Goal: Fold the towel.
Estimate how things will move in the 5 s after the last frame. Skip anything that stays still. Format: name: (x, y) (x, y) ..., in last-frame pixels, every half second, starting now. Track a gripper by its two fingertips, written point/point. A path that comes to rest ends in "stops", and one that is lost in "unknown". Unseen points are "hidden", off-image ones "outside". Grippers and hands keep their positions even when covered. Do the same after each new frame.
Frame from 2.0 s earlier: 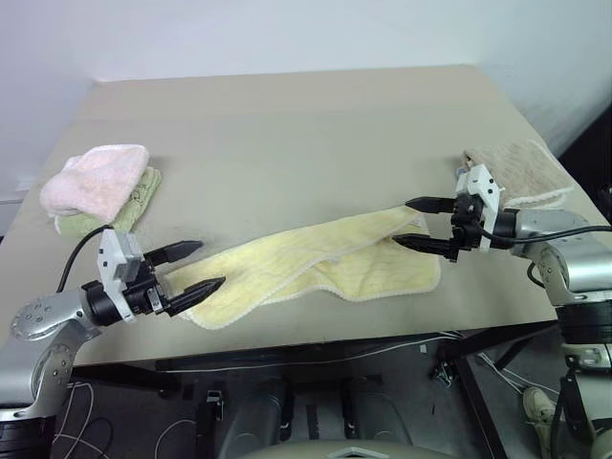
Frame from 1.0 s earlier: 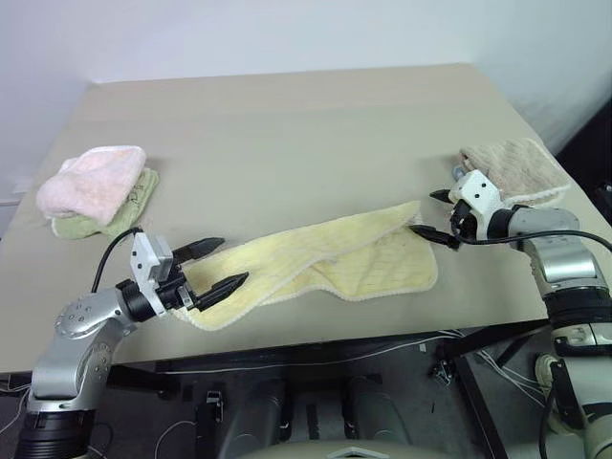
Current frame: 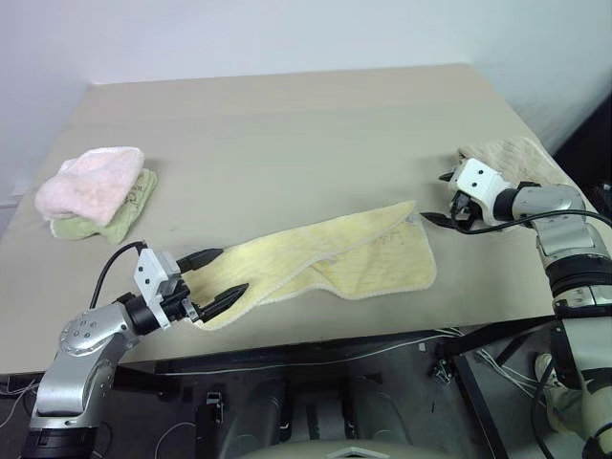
yellow towel: (312, 264) (312, 264) (313, 264) (313, 264) (321, 234) (321, 207) (320, 193) (318, 178) (318, 178) (324, 181) (319, 192)
left gripper: (224, 250)/(249, 284) (225, 247)/(251, 280) (229, 248)/(254, 282) (227, 248)/(252, 283) (220, 245)/(244, 283) (237, 254)/(260, 296) (261, 259)/(281, 303) (274, 255)/(292, 297) (278, 277)/(285, 296) (271, 270)/(273, 273) (240, 251)/(242, 254)
right gripper: (438, 177)/(419, 213) (427, 183)/(411, 219) (413, 180)/(402, 218) (396, 195)/(395, 208) (408, 137)/(405, 144) (416, 82)/(413, 87) (407, 51)/(404, 58) (397, 20)/(393, 30) (399, 14)/(395, 25) (401, 25)/(397, 34) (402, 34)/(398, 42)

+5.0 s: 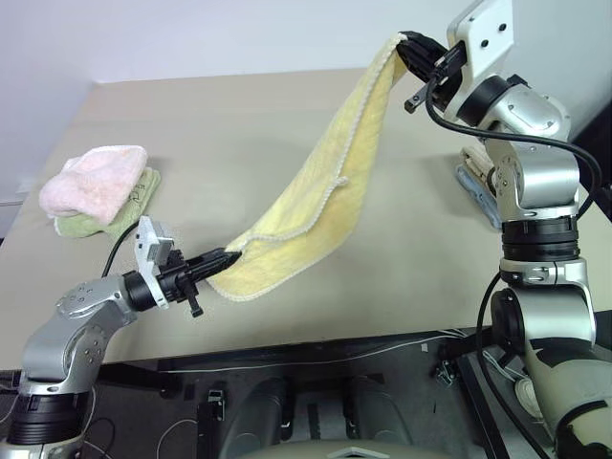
yellow towel: (319, 192) (310, 203) (290, 88) (285, 173) (301, 238) (316, 263) (308, 257) (291, 252) stops
left gripper: (240, 251)/(242, 254) (227, 226)/(229, 229) (139, 45)/(142, 48) (170, 168)/(173, 171) (174, 254)/(176, 257) (171, 288)/(173, 291) (171, 265)/(173, 268) (170, 232)/(172, 235) (178, 237)/(181, 240) (157, 222)/(179, 230) (185, 201)/(206, 224)
right gripper: (402, 34)/(398, 42) (407, 37)/(404, 46) (449, 14)/(446, 21) (429, 147)/(426, 153) (446, 247)/(442, 255) (466, 295)/(463, 303) (455, 256)/(451, 263) (417, 223)/(413, 229) (404, 213)/(400, 220) (412, 196)/(396, 223) (448, 233)/(443, 227)

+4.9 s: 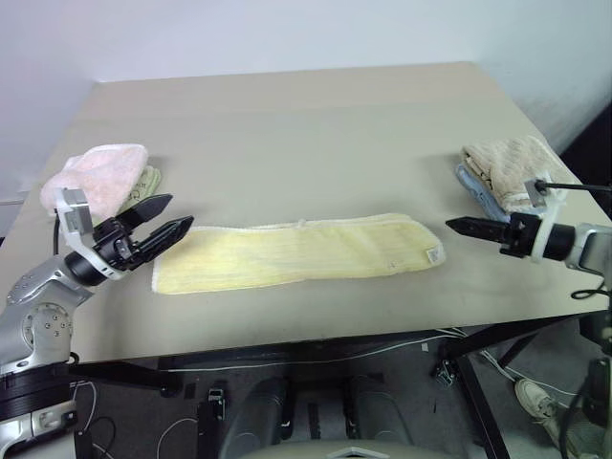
yellow towel: (293, 252) (293, 252) (292, 252) (290, 251) (331, 257) (347, 257) (332, 258) (327, 258) stops
left gripper: (172, 195)/(193, 217) (235, 226)/(255, 251) (249, 239)/(269, 267) (248, 244)/(267, 272) (247, 237)/(266, 264) (249, 231)/(269, 258) (250, 234)/(270, 262) (251, 219)/(273, 247) (254, 198)/(276, 227) (281, 184)/(299, 207) (348, 218)/(353, 224)
right gripper: (449, 225)/(446, 222) (445, 264)/(434, 248) (429, 264)/(414, 247) (419, 251)/(415, 246) (468, 264)/(464, 259) (475, 243)/(470, 238) (411, 256)/(407, 256) (393, 253)/(384, 262) (390, 244)/(376, 262) (398, 219)/(383, 236) (387, 216)/(383, 221)

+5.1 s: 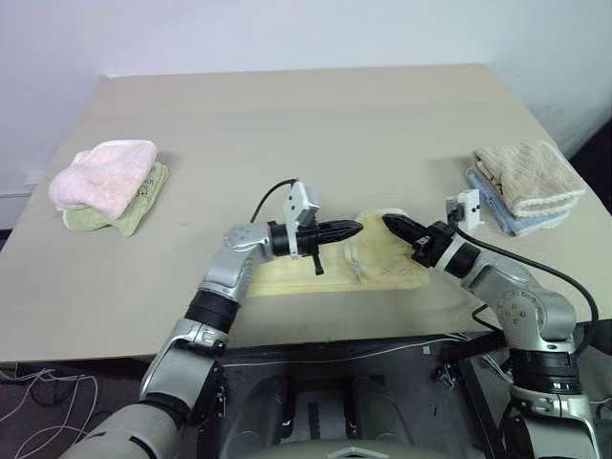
yellow towel: (324, 258) (323, 259) (316, 260) (314, 260) (312, 260) (312, 260) (314, 260) (316, 260) (316, 257) (316, 246) (340, 249)
left gripper: (361, 225)/(363, 228) (375, 267)/(378, 270) (369, 253)/(371, 256) (305, 242)/(308, 242) (229, 251)/(233, 249) (206, 278)/(213, 273) (219, 289)/(227, 283) (227, 290)/(232, 286) (229, 276)/(232, 274) (239, 221)/(242, 219) (315, 233)/(317, 231)
right gripper: (385, 215)/(382, 218) (376, 210)/(373, 213) (363, 217)/(358, 221) (360, 210)/(348, 225) (356, 202)/(341, 230) (351, 198)/(335, 230) (350, 195)/(332, 226) (354, 191)/(334, 222) (360, 190)/(338, 219) (380, 183)/(357, 210) (418, 175)/(390, 199)

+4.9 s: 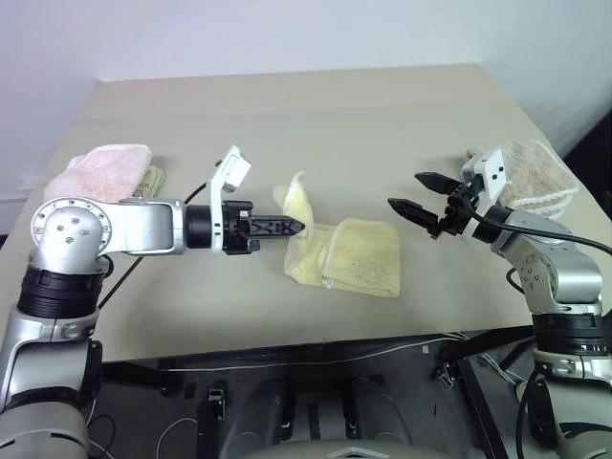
yellow towel: (338, 248) (350, 252) (353, 255) (361, 254) (361, 255) (361, 256) (361, 259) (361, 257) (359, 256) (358, 256) (353, 256)
left gripper: (303, 228)/(305, 226) (361, 255)/(364, 253) (384, 276)/(387, 274) (402, 279)/(404, 277) (360, 197)/(375, 216) (333, 210)/(344, 227) (342, 253)/(346, 258) (344, 259)/(346, 261) (306, 201)/(324, 228) (280, 209)/(299, 230) (282, 217)/(302, 240)
right gripper: (415, 175)/(387, 200) (432, 175)/(401, 196) (450, 180)/(414, 199) (450, 181)/(414, 200) (431, 184)/(409, 197) (400, 204)/(391, 210) (367, 230)/(363, 233) (364, 231)/(356, 236) (408, 205)/(385, 222) (427, 241)/(419, 231) (398, 252)/(392, 246)

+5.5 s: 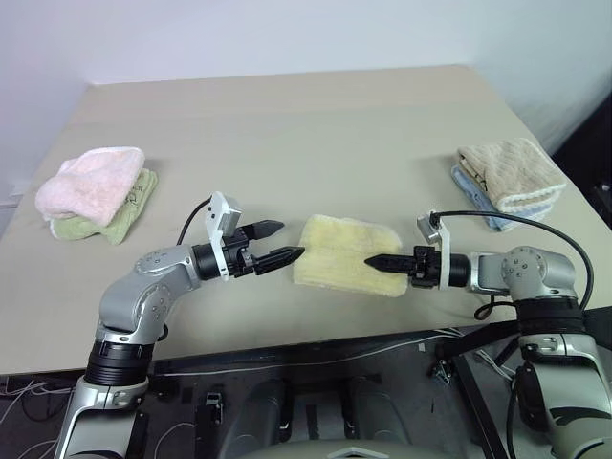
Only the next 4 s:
yellow towel: (349, 255) (417, 163) (512, 129) (546, 131) (529, 145) (529, 151) (528, 156) (520, 158) (518, 158)
left gripper: (284, 224)/(305, 249) (280, 221)/(300, 244) (282, 215)/(303, 238) (283, 218)/(304, 240) (282, 219)/(303, 242) (284, 209)/(305, 233) (295, 209)/(313, 243) (303, 211)/(319, 249) (309, 209)/(323, 250)
right gripper: (368, 263)/(364, 260) (434, 174)/(430, 168) (519, 135)/(519, 126) (550, 133)/(551, 124) (531, 151)/(533, 142) (533, 161)/(535, 153) (532, 173)/(534, 159) (578, 192)/(579, 173) (522, 198)/(497, 207)

